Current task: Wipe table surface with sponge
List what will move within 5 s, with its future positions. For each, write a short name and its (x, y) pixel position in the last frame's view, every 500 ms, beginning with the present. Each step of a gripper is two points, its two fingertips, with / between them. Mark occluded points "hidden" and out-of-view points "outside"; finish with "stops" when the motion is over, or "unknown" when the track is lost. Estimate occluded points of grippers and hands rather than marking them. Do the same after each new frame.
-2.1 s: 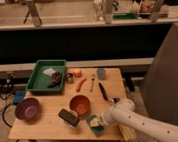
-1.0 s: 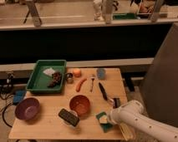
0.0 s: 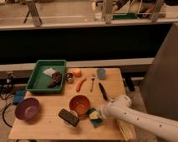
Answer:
green sponge: (95, 118) (98, 122) (101, 127) (104, 122) (101, 118) (99, 117) (96, 118) (91, 123) (92, 127) (100, 127) (100, 121)
robot's right gripper: (95, 115)/(94, 116) (96, 122)/(95, 122) (102, 125)/(101, 125) (105, 120)/(104, 120) (104, 116)/(103, 117) (101, 115)/(100, 116) (98, 116)/(97, 116) (91, 120)/(90, 121) (93, 126)/(92, 126) (101, 127)/(100, 128) (103, 119)/(102, 119)

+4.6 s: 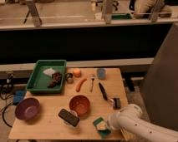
green sponge: (102, 127) (100, 120) (97, 114) (93, 117) (94, 122) (98, 124) (102, 127) (100, 123) (96, 119) (93, 119) (91, 125)
robot's right gripper: (103, 126)/(102, 126) (102, 117)/(101, 117) (98, 112)/(97, 112) (93, 114)/(92, 115) (94, 121)/(93, 121) (98, 127)/(97, 127) (104, 126)/(103, 126) (103, 121)/(102, 121) (100, 117)/(99, 117) (93, 116)/(92, 116) (91, 122)/(90, 123)

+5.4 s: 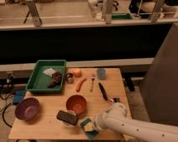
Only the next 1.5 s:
green sponge: (90, 129) (95, 130) (102, 129) (101, 121)
robot's right gripper: (90, 126)/(89, 127) (95, 128)/(94, 129) (103, 127)/(102, 127) (102, 119)/(101, 120)

